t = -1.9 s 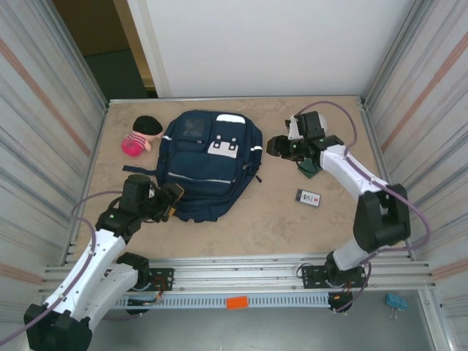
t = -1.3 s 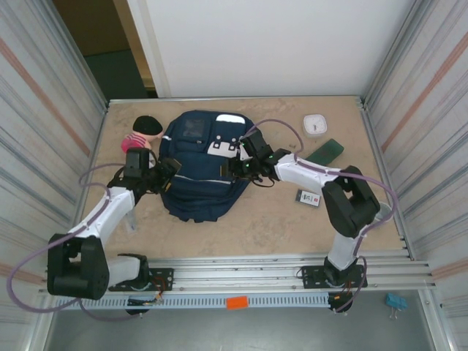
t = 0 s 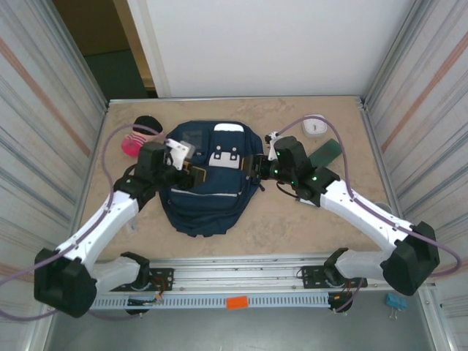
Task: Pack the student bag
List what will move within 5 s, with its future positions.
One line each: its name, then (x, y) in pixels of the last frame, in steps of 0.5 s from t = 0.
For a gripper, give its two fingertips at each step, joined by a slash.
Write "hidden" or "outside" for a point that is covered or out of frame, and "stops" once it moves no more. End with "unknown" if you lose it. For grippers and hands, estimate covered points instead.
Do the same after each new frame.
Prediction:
navy blue backpack: (209, 176) (209, 174) (209, 172) (207, 170) (204, 177) (202, 178) (200, 178) (200, 179) (201, 179) (201, 177) (202, 174)
robot's left gripper: (193, 165)/(205, 172) (222, 188)/(223, 208) (225, 184)/(225, 205) (221, 185)/(221, 186) (211, 175)/(211, 175) (209, 175)/(209, 176) (207, 166)/(208, 167) (207, 167)/(208, 167) (208, 168)/(208, 168) (207, 165)/(207, 166) (206, 161)/(206, 162)
robot's right gripper: (244, 160)/(257, 161) (252, 167)/(265, 168) (254, 168)/(267, 169) (262, 168)/(275, 170) (254, 163)/(266, 164) (240, 162)/(248, 162) (237, 165)/(242, 166) (236, 164)/(239, 165) (236, 163)/(238, 164) (239, 164)/(239, 164) (230, 174)/(230, 174)

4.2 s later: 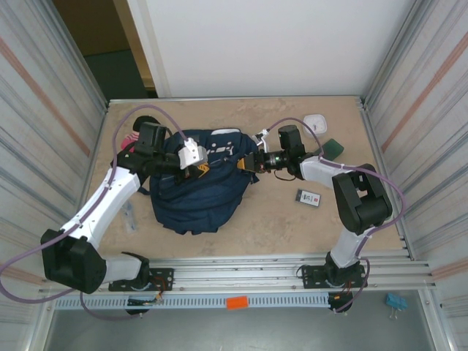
navy blue backpack: (201, 178) (202, 176) (202, 173) (203, 171) (203, 171) (204, 171) (204, 169) (206, 166) (206, 170) stops
robot's left gripper: (208, 166)/(208, 167) (207, 165)/(207, 166) (207, 161)/(208, 162) (210, 160)/(210, 161) (215, 156)/(216, 156) (221, 160)/(222, 160) (223, 154)/(223, 155) (229, 148)/(230, 148) (225, 158)/(225, 158) (226, 166)/(226, 167) (211, 155)/(217, 162)
robot's right gripper: (238, 164)/(238, 164) (238, 169)/(238, 169) (229, 174)/(232, 174) (235, 171)/(235, 171) (230, 175)/(230, 175) (238, 171)/(238, 171) (239, 167)/(239, 167) (232, 176)/(232, 175) (243, 154)/(253, 161) (226, 156)/(233, 165) (227, 157)/(228, 160)

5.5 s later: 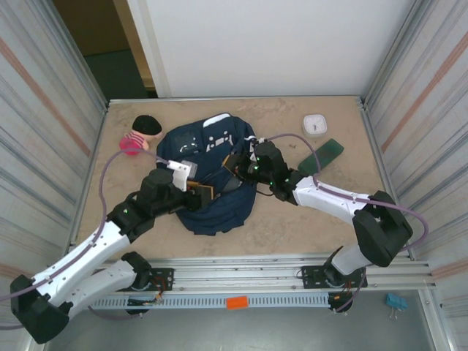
robot's left gripper: (203, 186)/(213, 189) (200, 201)/(210, 201) (204, 205)/(214, 204) (211, 201)/(220, 199) (211, 196)/(211, 196) (196, 192)/(197, 192) (205, 195)/(211, 195) (207, 194)/(215, 194) (210, 191)/(212, 192) (198, 196)/(207, 193) (204, 201)/(212, 198)
robot's right gripper: (225, 160)/(226, 162) (224, 161)/(226, 163) (221, 160)/(223, 161) (220, 159)/(222, 160) (223, 155)/(224, 156) (224, 155)/(226, 157) (216, 154)/(218, 156) stops

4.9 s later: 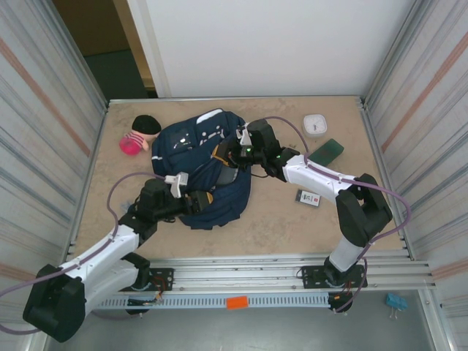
robot's left gripper: (205, 200)/(213, 198) (205, 200)/(213, 197) (209, 197)/(215, 194) (209, 195)/(212, 194) (208, 193)/(212, 193) (209, 194)/(213, 194) (209, 190)/(213, 191) (203, 192)/(211, 193) (195, 196)/(205, 197) (205, 194)/(215, 195) (204, 194)/(213, 195)

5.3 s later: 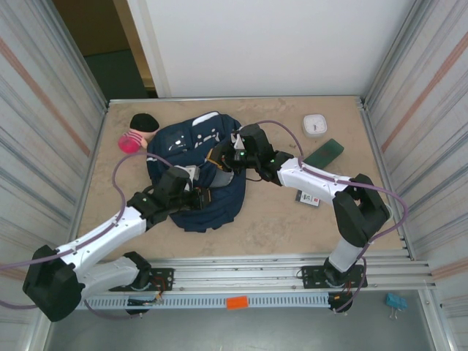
navy blue backpack: (198, 170) (200, 169) (205, 168) (208, 168) (212, 166) (214, 168) (217, 169) (220, 176) (222, 172) (217, 164) (217, 162)
robot's left gripper: (206, 194)/(209, 194) (203, 194)/(204, 194) (195, 198)/(196, 198) (205, 195)/(206, 195) (191, 191)/(192, 191) (195, 192)/(195, 192) (186, 186)/(186, 186) (176, 167)/(177, 167) (160, 163)/(171, 158) (156, 167)/(167, 161) (159, 169)/(170, 162)
robot's right gripper: (207, 156)/(209, 158) (210, 154)/(212, 156) (221, 146)/(224, 151) (207, 163)/(210, 168) (222, 153)/(223, 154) (221, 154)/(227, 162) (223, 148)/(224, 149) (229, 139)/(230, 140) (227, 139)/(227, 139) (215, 143)/(216, 144) (214, 155)/(222, 163)

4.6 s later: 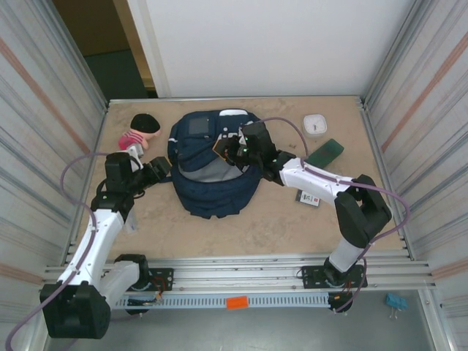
navy blue backpack: (216, 162) (217, 162) (217, 162) (217, 162) (217, 162) (217, 162) (217, 162) (217, 162) (217, 161) (221, 169) (224, 181)
dark green case: (321, 158) (321, 158) (321, 158) (321, 158) (321, 158) (321, 158) (322, 158) (318, 156) (309, 153) (306, 150) (301, 148)
robot's left gripper: (157, 168)/(168, 161) (159, 170)/(170, 163) (161, 170)/(171, 163) (175, 168)/(187, 163) (176, 163)/(188, 158) (178, 162)/(190, 156) (179, 161)/(192, 159) (205, 163)/(216, 181) (211, 170)/(214, 178) (216, 167)/(217, 167) (215, 157)/(216, 157)
robot's right gripper: (214, 146)/(216, 148) (215, 159)/(224, 168) (229, 169)/(242, 177) (297, 157)/(318, 171) (306, 157)/(327, 169) (305, 159)/(324, 170) (309, 162)/(323, 170) (308, 152)/(321, 162) (298, 154)/(312, 163) (294, 153)/(307, 162) (276, 161)/(288, 169)

